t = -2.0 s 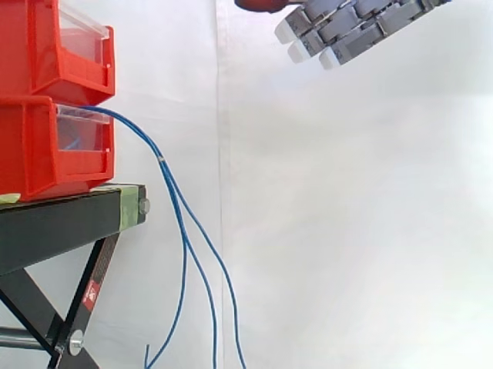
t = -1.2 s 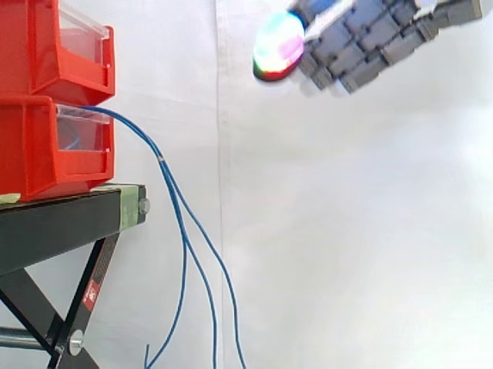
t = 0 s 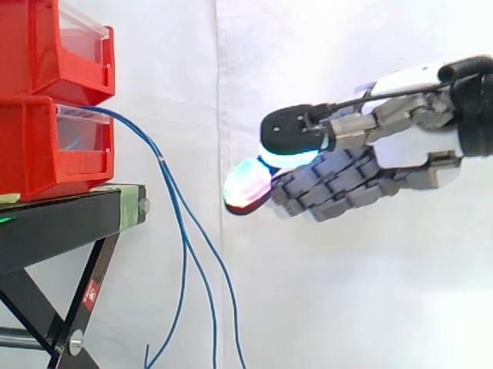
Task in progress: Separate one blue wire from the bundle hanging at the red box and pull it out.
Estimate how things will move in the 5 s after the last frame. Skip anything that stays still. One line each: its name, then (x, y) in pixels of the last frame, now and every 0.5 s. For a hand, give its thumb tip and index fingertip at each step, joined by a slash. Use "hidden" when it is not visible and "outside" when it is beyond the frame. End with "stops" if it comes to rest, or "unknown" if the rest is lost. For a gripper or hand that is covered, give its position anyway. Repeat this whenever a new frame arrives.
five-fingered robot hand: (270, 154)/(236, 200) (203, 177)/(166, 221) (187, 161)/(146, 206) (172, 144)/(125, 192) (168, 140)/(121, 188) (162, 139)/(120, 186) (156, 139)/(117, 186) (151, 137)/(110, 184) (153, 126)/(114, 171) (153, 128)/(116, 171) (148, 128)/(113, 167)

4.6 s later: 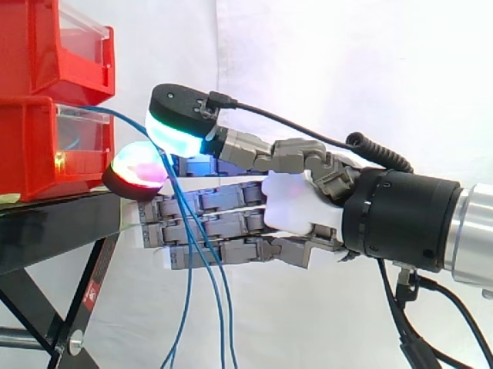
blue wire: (186, 218) (185, 218) (183, 218) (172, 220) (172, 220) (176, 220) (179, 219) (183, 218) (187, 217) (201, 213) (216, 206)
short blue wire: (189, 231) (188, 233) (186, 234) (174, 236) (173, 236) (177, 234) (180, 236) (182, 237) (186, 236) (201, 231) (216, 221)
long blue wire: (196, 219) (196, 219) (196, 218) (185, 221) (184, 221) (190, 220) (192, 220) (194, 220) (198, 219) (214, 217) (231, 214)
five-fingered robot hand: (153, 128)/(116, 171) (147, 128)/(112, 166) (141, 128)/(107, 161) (133, 139)/(96, 178) (140, 141)/(102, 177) (144, 139)/(106, 176) (146, 139)/(108, 173) (148, 139)/(111, 170) (149, 139)/(113, 169) (153, 128)/(117, 157) (161, 121)/(126, 151)

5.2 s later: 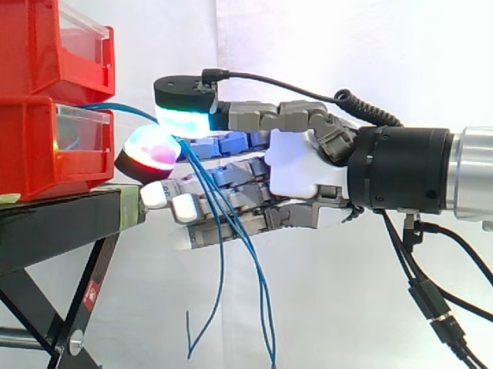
blue wire: (218, 204) (249, 195) (260, 186) (272, 180) (280, 172) (286, 164) (293, 155) stops
short blue wire: (218, 220) (250, 214) (259, 195) (269, 184) (276, 173) (282, 163) (287, 153) stops
long blue wire: (234, 214) (263, 209) (290, 211) (310, 208) (323, 202) (335, 195) (347, 188) stops
five-fingered robot hand: (163, 121)/(129, 153) (167, 118)/(133, 150) (176, 116)/(143, 147) (187, 110)/(156, 143) (196, 105)/(168, 138) (205, 99)/(179, 134) (214, 94)/(190, 129) (214, 95)/(192, 128) (213, 92)/(193, 128) (213, 83)/(193, 128) (213, 87)/(193, 128)

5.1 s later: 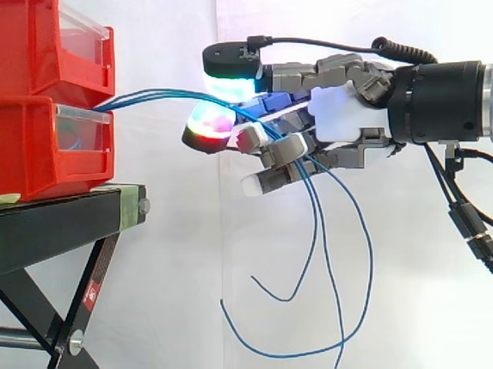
long blue wire: (344, 186) (345, 186) (346, 186) (344, 188) (336, 191) (338, 190) (339, 190) (337, 191) stops
five-fingered robot hand: (213, 89)/(193, 128) (213, 93)/(193, 128) (213, 95)/(194, 129) (214, 103)/(193, 129) (215, 105)/(193, 129) (214, 103)/(193, 129) (213, 102)/(193, 129) (212, 97)/(193, 128) (212, 93)/(193, 129) (212, 97)/(193, 129) (213, 106)/(193, 128)

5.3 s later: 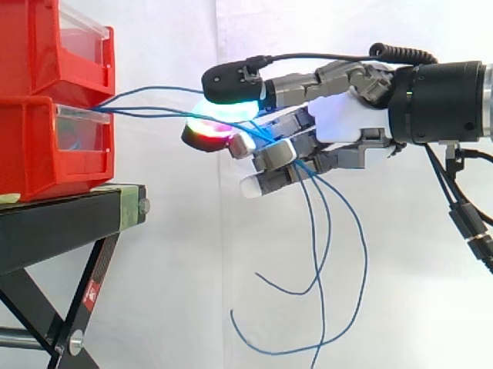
blue wire: (285, 153) (282, 148) (283, 151) (283, 151) (283, 151) (283, 151) (280, 151) (274, 155) (272, 162) (271, 169) (275, 171)
short blue wire: (293, 158) (290, 161) (293, 158) (293, 154) (293, 154) (293, 154) (288, 159) (271, 173) (246, 189) (221, 204) (207, 214)
long blue wire: (333, 188) (321, 175) (329, 193) (332, 188) (334, 188) (334, 189) (306, 203) (260, 220) (242, 217) (225, 214) (215, 213)
five-fingered robot hand: (214, 112)/(192, 126) (218, 118)/(190, 121) (213, 88)/(191, 123) (213, 83)/(193, 125) (213, 89)/(193, 125) (213, 91)/(193, 125) (213, 91)/(195, 125) (216, 99)/(197, 131) (223, 117)/(205, 149) (231, 136)/(212, 167) (248, 150)/(228, 181)

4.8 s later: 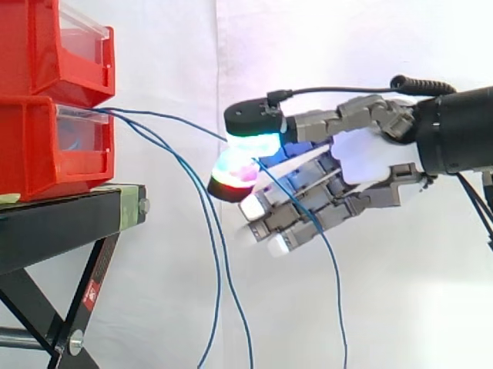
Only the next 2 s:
blue wire: (270, 174) (282, 167) (294, 160) stops
five-fingered robot hand: (236, 147)/(216, 178) (265, 156)/(245, 186) (295, 165)/(274, 193) stops

